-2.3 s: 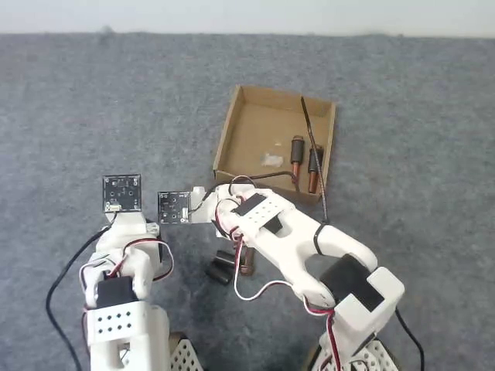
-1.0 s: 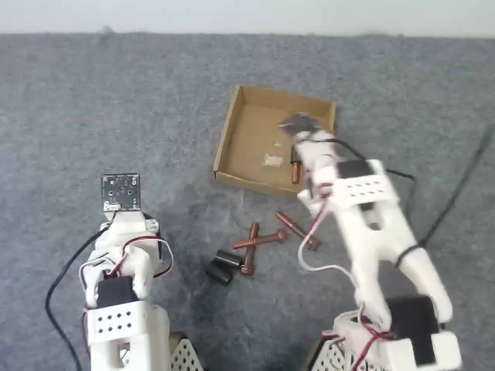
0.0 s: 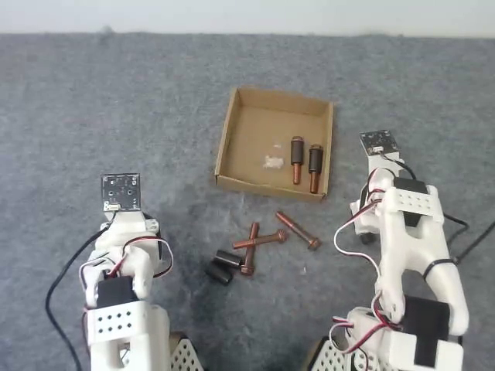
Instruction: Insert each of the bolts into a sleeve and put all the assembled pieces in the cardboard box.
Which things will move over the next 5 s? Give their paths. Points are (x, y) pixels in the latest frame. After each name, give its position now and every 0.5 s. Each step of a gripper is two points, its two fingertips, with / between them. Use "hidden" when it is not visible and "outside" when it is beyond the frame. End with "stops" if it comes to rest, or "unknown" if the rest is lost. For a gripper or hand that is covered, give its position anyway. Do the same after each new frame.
left gripper: (137, 218)/(145, 216) (136, 218)/(145, 216) (136, 218)/(145, 216) (131, 217)/(141, 216) (158, 212)/(170, 215) (231, 209)/(240, 222) (282, 217)/(282, 238) (294, 221)/(292, 241) (296, 220)/(297, 236) (295, 218)/(301, 229) (291, 211)/(300, 219)
right gripper: (362, 230)/(377, 228) (360, 232)/(375, 229) (359, 234)/(374, 230) (364, 232)/(379, 230) (371, 231)/(387, 230) (382, 229)/(397, 230) (401, 226)/(417, 230) stops

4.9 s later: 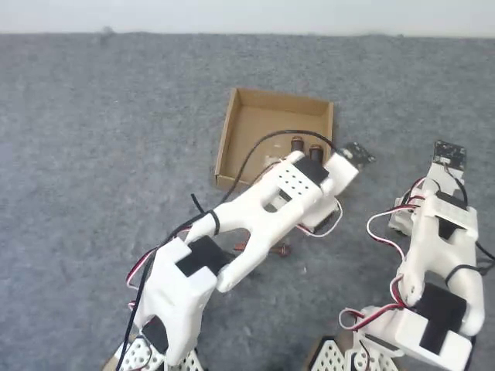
copper bolt: hidden (274, 206) (262, 199) hidden hidden hidden hidden hidden hidden hidden hidden
black sleeve: hidden hidden hidden hidden hidden hidden hidden hidden (244, 141) (239, 167) (234, 194)
left gripper: (295, 216)/(304, 224) (275, 195)/(285, 203) (244, 183)/(254, 188) (192, 182)/(202, 183) (136, 200)/(145, 197) (121, 203)/(131, 198) (120, 202)/(130, 198) (120, 202)/(129, 197) (120, 202)/(129, 197) (123, 198)/(132, 194) (126, 194)/(136, 191)
right gripper: (399, 224)/(415, 228) (399, 224)/(414, 228) (398, 224)/(414, 228) (389, 217)/(404, 220) (365, 200)/(381, 200) (335, 128)/(352, 126) (302, 120)/(319, 117) (269, 132)/(286, 127) (235, 145)/(253, 137) (230, 172)/(247, 163) (225, 199)/(242, 190)

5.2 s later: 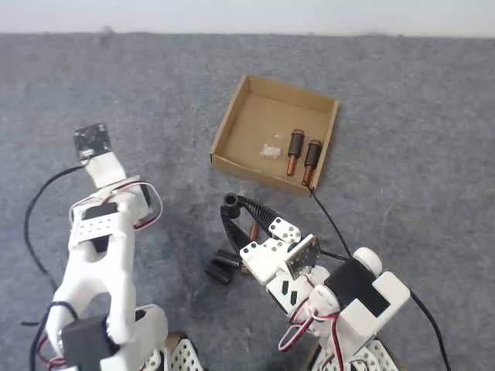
copper bolt: hidden hidden (156, 134) (174, 140) (191, 146) (211, 165) (224, 179) (224, 179) (231, 192) (237, 205) (241, 214)
black sleeve: (232, 205) (232, 205) (232, 206) (232, 208) (233, 210) (234, 213) (235, 216) (235, 216) (238, 215) stops
left gripper: (127, 192)/(137, 189) (138, 162)/(148, 159) (150, 132)/(160, 129) (167, 137)/(179, 134) (185, 142)/(197, 139) (204, 163)/(217, 161) (217, 177)/(230, 177) (217, 176)/(230, 176) (222, 188)/(235, 190) (224, 196)/(245, 202) (210, 192)/(266, 208)
right gripper: (223, 209)/(240, 200) (223, 210)/(240, 201) (223, 210)/(240, 201) (223, 212)/(240, 203) (224, 214)/(241, 206) (225, 217)/(242, 208) (227, 220)/(243, 211) (227, 220)/(243, 211) (229, 219)/(245, 210) stops

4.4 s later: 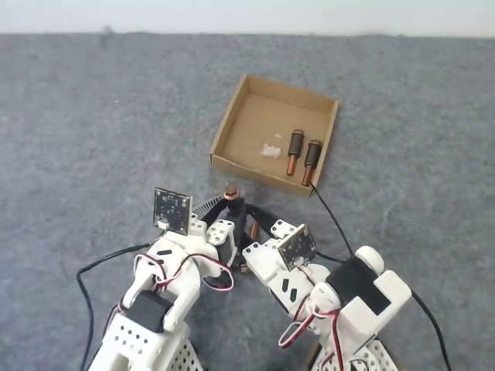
copper bolt: (236, 203) (241, 214) (241, 214) (247, 210) (255, 206) (261, 192) (276, 178) (287, 200) (311, 202) (312, 177) (306, 148)
black sleeve: (240, 214) (240, 214) (240, 214) (247, 210) (255, 204) (261, 191) (275, 178) (287, 200) (311, 199) hidden hidden
left gripper: (226, 197)/(239, 200) (216, 192)/(271, 209) (186, 193)/(246, 202) (160, 202)/(198, 202) (145, 215)/(154, 214) (147, 220)/(155, 220) stops
right gripper: (230, 218)/(247, 209) (230, 218)/(247, 209) (230, 218)/(247, 209) (237, 213)/(254, 204) (246, 206)/(262, 198) (251, 194)/(269, 185) (267, 180)/(284, 175) (279, 204)/(296, 198) (303, 203)/(319, 199) (305, 175)/(321, 173) (300, 143)/(316, 142)

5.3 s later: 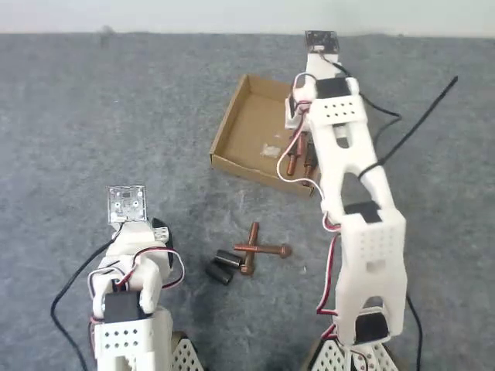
copper bolt: (303, 130) (279, 136) (283, 152) stops
left gripper: (147, 220)/(155, 220) (147, 220)/(155, 220) (147, 220)/(155, 220) (143, 221)/(151, 220) (136, 223)/(144, 221) (128, 225)/(137, 222) (112, 223)/(121, 220) (95, 217)/(104, 214) (95, 217)/(104, 214) (97, 218)/(106, 215) (97, 224)/(106, 220)
right gripper: (297, 123)/(312, 124) (272, 129)/(287, 129) (274, 140)/(294, 141) (266, 159)/(289, 158) (253, 195)/(274, 189) (244, 234)/(262, 223) (243, 269)/(260, 255) (235, 275)/(251, 260) (231, 273)/(244, 256) (230, 270)/(241, 252) (228, 270)/(237, 252)

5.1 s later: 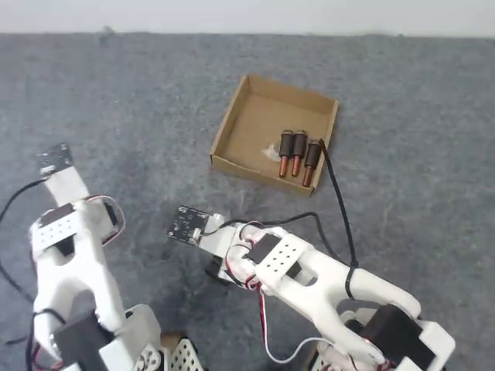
right gripper: (227, 271)/(236, 252) (227, 270)/(236, 251) (227, 267)/(234, 247) (227, 269)/(233, 249) (226, 268)/(232, 248) (223, 266)/(228, 246) (227, 267)/(231, 248) (227, 267)/(232, 247) (227, 266)/(231, 249) (227, 266)/(231, 251) (231, 256)/(235, 241)

